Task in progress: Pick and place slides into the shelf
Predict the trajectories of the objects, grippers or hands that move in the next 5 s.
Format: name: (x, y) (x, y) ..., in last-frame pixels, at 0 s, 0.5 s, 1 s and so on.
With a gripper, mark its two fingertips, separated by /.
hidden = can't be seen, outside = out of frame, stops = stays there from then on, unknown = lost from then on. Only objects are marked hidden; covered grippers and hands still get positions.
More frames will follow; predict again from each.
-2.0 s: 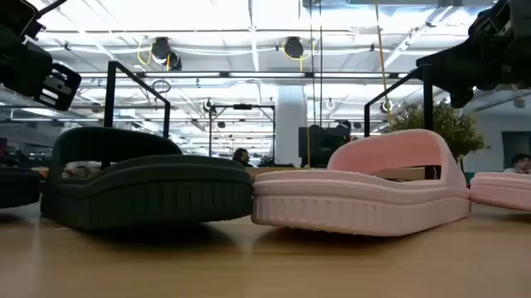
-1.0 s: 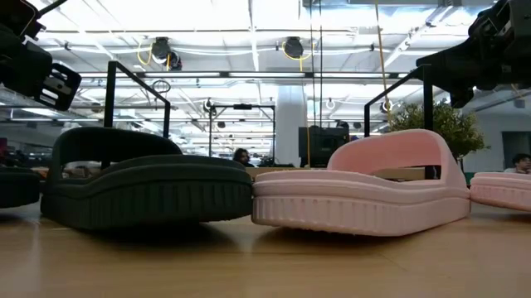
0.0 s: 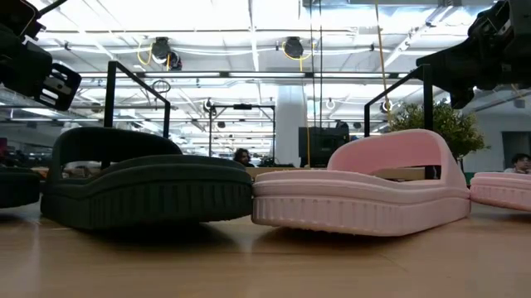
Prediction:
robot's left gripper: (41, 56)/(11, 40) (49, 56)/(19, 47) (56, 13)/outside outside outside outside outside outside outside outside outside
robot's right gripper: (417, 72)/(413, 80) (415, 60)/(412, 72) outside/(423, 14) outside outside outside outside outside outside outside outside

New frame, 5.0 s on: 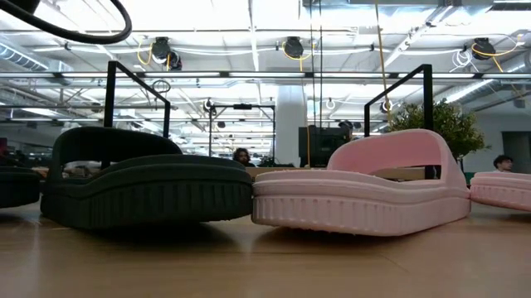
black slide sandal: (18, 187) (18, 187) (16, 186) (14, 186) (12, 186) (2, 186) hidden hidden hidden hidden (203, 8)

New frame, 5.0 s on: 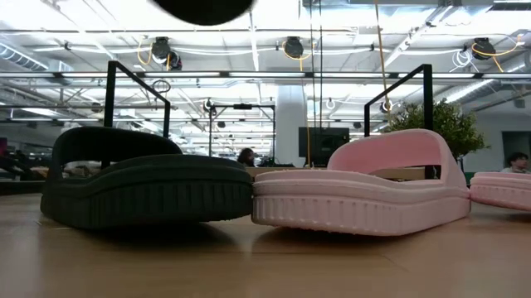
black slide sandal: (203, 8) (236, 16) (229, 36) (195, 64) (174, 93) (174, 119) (168, 137) (170, 138) (168, 142) (166, 145) (164, 148)
robot's left gripper: outside outside (233, 34)/(233, 34) (186, 62)/(186, 62) (180, 86)/(180, 86) (182, 106)/(182, 106) (175, 120)/(175, 120) (179, 123)/(179, 123) (176, 129)/(176, 129) (175, 128)/(175, 132) (175, 127)/(175, 134)

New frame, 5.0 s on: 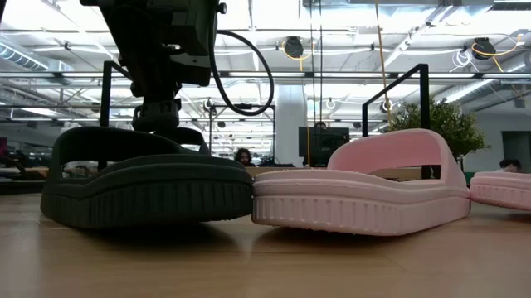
robot's left gripper: (175, 127)/(175, 134) (172, 132)/(171, 139) (173, 131)/(173, 137) (170, 133)/(171, 139) (174, 118)/(175, 123) (169, 50)/(167, 48) outside (147, 7)/outside (146, 37)/(141, 24) (151, 38)/(144, 26) (176, 49)/(169, 35)

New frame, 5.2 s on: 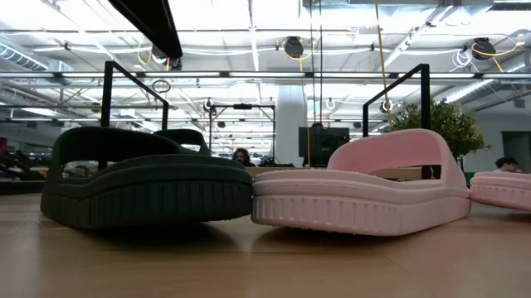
black slide sandal: (143, 181) (143, 181) (143, 181) (143, 181) (143, 181) (143, 181) (143, 181) (143, 181) (143, 181) (141, 181) (107, 148)
robot's left gripper: (181, 55)/(169, 32) (164, 58)/(158, 13) (122, 87)/(113, 71) (120, 118)/(117, 116) (114, 133)/(117, 146) (115, 135)/(118, 151) (116, 134)/(117, 151) (117, 135)/(120, 150) (118, 138)/(122, 153) (109, 163)/(114, 186) (110, 169)/(112, 176)

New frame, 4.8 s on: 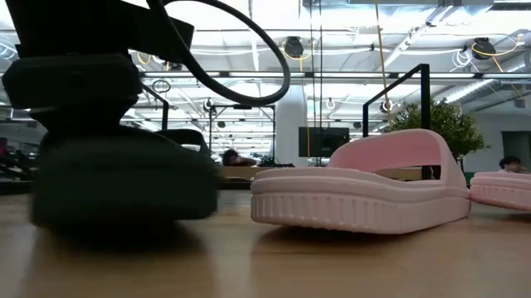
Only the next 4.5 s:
black slide sandal: (123, 178) (83, 103) (164, 35) (246, 22) (226, 63) (248, 103) (248, 102) (247, 101) (239, 137) (233, 148)
robot's left gripper: (110, 166)/(114, 182) (109, 147)/(109, 147) outside (249, 6)/(249, 6) (239, 64)/(239, 64) (255, 97)/(255, 97) (238, 86)/(238, 86) (250, 104)/(250, 104) (242, 137)/(242, 137) (240, 147)/(240, 147)

